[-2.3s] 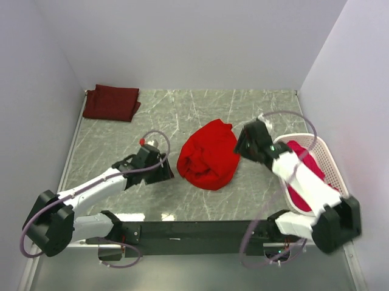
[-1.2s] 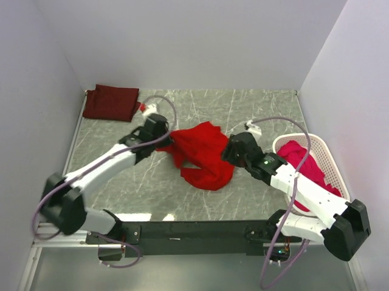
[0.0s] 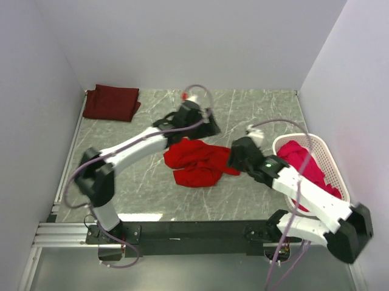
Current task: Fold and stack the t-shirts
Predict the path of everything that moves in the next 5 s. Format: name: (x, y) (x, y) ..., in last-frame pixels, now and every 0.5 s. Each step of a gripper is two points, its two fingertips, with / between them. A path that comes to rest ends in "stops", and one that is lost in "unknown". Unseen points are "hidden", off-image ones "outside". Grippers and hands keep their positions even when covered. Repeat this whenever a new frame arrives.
bright red t-shirt: (200, 162) (199, 162) (199, 162) (197, 150) (181, 119) (158, 104) (174, 133) (175, 139) (175, 145) stops
robot's left gripper: (203, 135)/(220, 131) (158, 160)/(174, 153) (165, 160)/(178, 155) (170, 116)/(170, 116) (127, 72)/(127, 72) (116, 5)/(116, 5) (182, 107)/(190, 102) (142, 133)/(149, 124) (129, 179)/(137, 168) (121, 173)/(128, 162) (132, 148)/(132, 148)
robot's right gripper: (228, 160)/(240, 162) (204, 162)/(215, 161) (211, 162)/(223, 161) (239, 144)/(239, 144) (258, 125)/(258, 125) (224, 99)/(224, 99) (241, 156)/(241, 156) (241, 163)/(241, 163) (234, 146)/(234, 146) (238, 145)/(238, 145) (236, 115)/(236, 115)

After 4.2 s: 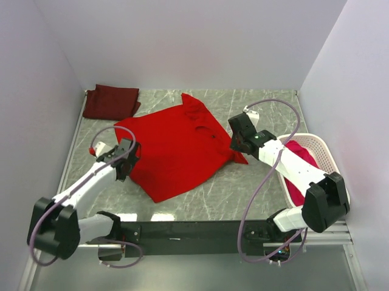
bright red t-shirt: (176, 147) (175, 145) (175, 143) (175, 141) (176, 141) (176, 141) (181, 140) stops
robot's left gripper: (123, 174)/(130, 162) (127, 167)/(130, 162) (138, 132)/(138, 132) (140, 164)/(148, 155) (148, 179)/(156, 170) (151, 178)/(153, 175) (141, 163)/(141, 163) (150, 147)/(152, 145) (135, 155)/(143, 148) (142, 169)/(149, 163) (147, 166)/(147, 166)
robot's right gripper: (236, 145)/(236, 145) (238, 142)/(238, 142) (236, 107)/(236, 107) (238, 118)/(238, 118) (243, 123)/(243, 123) (245, 128)/(245, 128) (252, 132)/(252, 132) (238, 128)/(238, 128) (240, 132)/(240, 132) stops

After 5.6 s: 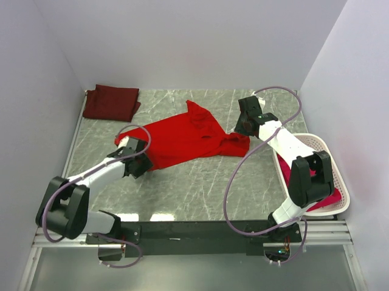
bright red t-shirt: (182, 138) (182, 138) (182, 138) (182, 138) (185, 134) (251, 137) (289, 146) (248, 143) (214, 155) (205, 186) (204, 190)
robot's left gripper: (143, 172)/(150, 167) (144, 168)/(151, 163) (146, 166)/(149, 164) (146, 166)/(146, 166) (130, 141)/(130, 141) (91, 99)/(91, 99) (128, 84)/(128, 84) (172, 139)/(175, 138) (151, 124)/(154, 122) (150, 149)/(154, 147) (164, 204)/(170, 201)
robot's right gripper: (240, 131)/(240, 131) (239, 130)/(239, 130) (239, 130)/(239, 130) (239, 130)/(239, 130) (248, 117)/(248, 117) (321, 93)/(321, 93) (279, 65)/(279, 65) (254, 73)/(254, 73) (219, 82)/(219, 82) (251, 145)/(251, 145) (255, 147)/(255, 147)

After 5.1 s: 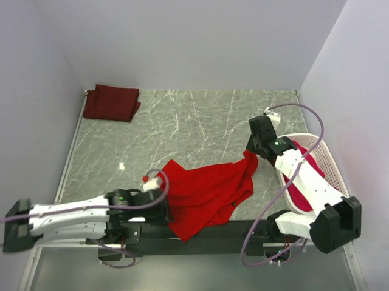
bright red t-shirt: (204, 192) (204, 192) (204, 192) (204, 192) (209, 175) (201, 109) (196, 74) (200, 105) (191, 143) (189, 148) (188, 133)
robot's left gripper: (165, 220)/(173, 218) (177, 229)/(190, 230) (179, 233)/(190, 236) (182, 232)/(182, 232) (158, 169)/(158, 169) (129, 64)/(129, 64) (115, 31)/(115, 31) (123, 114)/(123, 114) (128, 165)/(128, 165) (128, 169)/(128, 169) (124, 141)/(124, 141)
robot's right gripper: (253, 145)/(253, 145) (250, 142)/(250, 142) (251, 144)/(251, 144) (251, 143)/(251, 143) (264, 122)/(264, 122) (250, 27)/(250, 27) (259, 27)/(259, 27) (253, 123)/(253, 123) (244, 173)/(244, 173) (237, 160)/(237, 160) (239, 120)/(239, 120)

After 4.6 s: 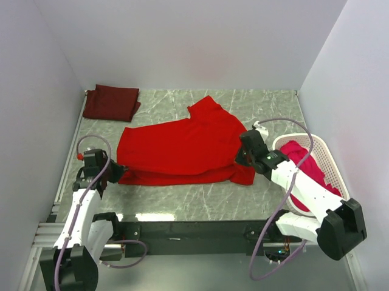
bright red t-shirt: (189, 148) (188, 130) (188, 110) (189, 105) (183, 138) (181, 142) (182, 142) (183, 143) (187, 144) (192, 146) (193, 147)
robot's left gripper: (127, 168)/(127, 168) (122, 115)/(122, 115) (99, 22)/(99, 22) (123, 121)/(123, 121) (122, 162)/(122, 162) (123, 167)/(123, 167) (123, 166)/(123, 166) (124, 165)/(124, 165) (124, 165)/(124, 165) (124, 167)/(124, 167) (123, 168)/(123, 168)
robot's right gripper: (237, 157)/(237, 157) (239, 94)/(239, 94) (258, 11)/(258, 11) (244, 123)/(244, 123) (227, 174)/(227, 174) (224, 168)/(237, 172) (241, 140)/(246, 143) (242, 141)/(242, 141) (254, 152)/(254, 152) (259, 167)/(261, 168) (240, 169)/(249, 173)

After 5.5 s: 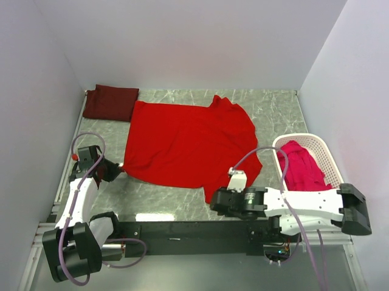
bright red t-shirt: (193, 147) (193, 147) (193, 147) (193, 144) (193, 137) stops
robot's left gripper: (121, 170)/(121, 169) (121, 169)/(121, 168) (121, 169)/(121, 169) (119, 164)/(119, 164) (119, 148)/(119, 148) (125, 140)/(125, 140) (128, 135)/(130, 133) (110, 138)/(119, 125) (120, 166)/(126, 154) (126, 158)/(128, 152) (126, 154)/(126, 152)
robot's right gripper: (220, 208)/(230, 209) (216, 208)/(226, 209) (223, 207)/(223, 207) (233, 187)/(233, 187) (239, 149)/(239, 149) (231, 135)/(231, 135) (230, 134)/(230, 134) (231, 131)/(241, 134) (237, 166)/(246, 170) (238, 167)/(246, 172) (242, 168)/(251, 176)

